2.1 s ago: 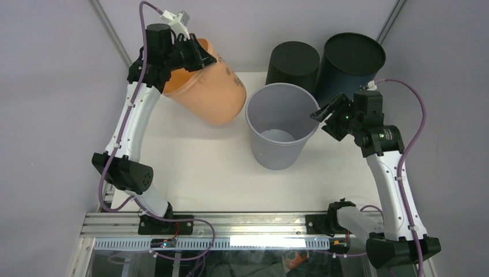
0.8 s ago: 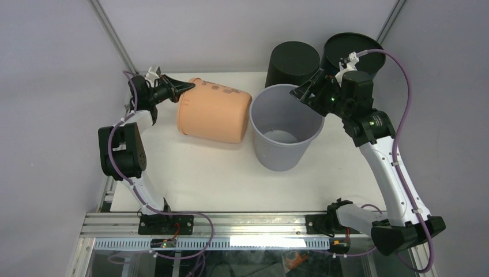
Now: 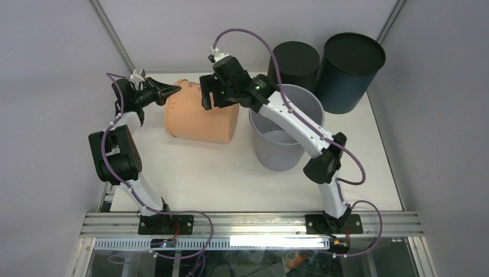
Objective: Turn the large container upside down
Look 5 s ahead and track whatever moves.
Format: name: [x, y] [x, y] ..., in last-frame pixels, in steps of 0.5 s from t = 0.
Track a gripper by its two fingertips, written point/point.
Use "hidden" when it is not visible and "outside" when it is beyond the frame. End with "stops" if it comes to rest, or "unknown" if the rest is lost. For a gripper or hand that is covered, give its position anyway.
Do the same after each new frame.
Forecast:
orange bucket: [202, 112] [198, 112] [197, 111] [196, 111] [196, 111] [196, 113] [204, 112] [224, 107] [223, 107] [222, 106] [220, 104]
large gray bucket: [285, 126] [304, 129] [321, 134] [328, 136] stops
robot's left gripper: [180, 89]/[180, 89] [176, 90]/[176, 89] [176, 90]/[176, 90] [173, 98]/[176, 87] [166, 95]/[175, 86] [171, 90]/[172, 90] [173, 89]/[175, 87] [207, 86]/[211, 82] [196, 93]/[210, 87] [193, 91]/[201, 88] [192, 87]/[193, 87]
robot's right gripper: [205, 103]/[222, 99] [242, 117]/[260, 114] [226, 109]/[244, 110] [213, 111]/[229, 114] [213, 110]/[229, 114] [215, 107]/[230, 111] [216, 106]/[230, 111] [245, 107]/[260, 113] [241, 106]/[256, 111] stops

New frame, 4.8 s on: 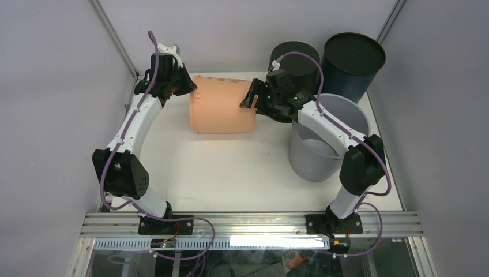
orange bucket: [222, 105] [216, 104] [209, 103] [200, 103] [211, 116] [209, 120] [212, 119] [210, 115] [195, 91] [195, 78] [195, 77]
large gray bucket: [328, 136] [328, 136] [328, 136] [328, 136] [328, 136] [328, 136] [328, 136] [328, 136] [328, 136] [328, 136] [266, 129]
robot's left gripper: [194, 87]/[195, 87] [180, 89]/[181, 88] [174, 93]/[176, 92] [162, 94]/[164, 93] [177, 109]/[177, 109] [167, 93]/[174, 87] [217, 68]/[228, 70] [233, 139]/[246, 144] [204, 116]/[217, 115] [192, 90]/[206, 85] [170, 80]/[190, 72]
robot's right gripper: [241, 105]/[256, 111] [240, 105]/[255, 111] [229, 101]/[243, 106] [211, 94]/[224, 97] [182, 96]/[193, 97] [200, 89]/[215, 86] [257, 97]/[277, 96] [317, 68]/[341, 76] [291, 99]/[316, 99] [292, 136]/[302, 135] [255, 121]/[256, 121]

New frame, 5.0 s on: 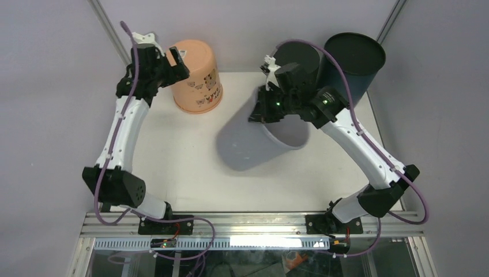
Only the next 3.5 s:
large gray bucket: [263, 129] [192, 144] [177, 149] [189, 146] [199, 148] [207, 149] [225, 146] [227, 142]
robot's left gripper: [166, 79]/[187, 71] [120, 45]/[141, 30] [135, 46]/[154, 33] [142, 47]/[162, 35] [148, 49]/[167, 38] [181, 52]/[201, 45] [195, 61]/[216, 56] [197, 64]/[218, 61]
robot's right gripper: [250, 120]/[250, 120] [197, 122]/[198, 122] [206, 129]/[206, 129] [226, 134]/[226, 134] [240, 144]/[239, 151] [242, 138]/[249, 152] [258, 143]/[276, 152] [290, 111]/[314, 119]

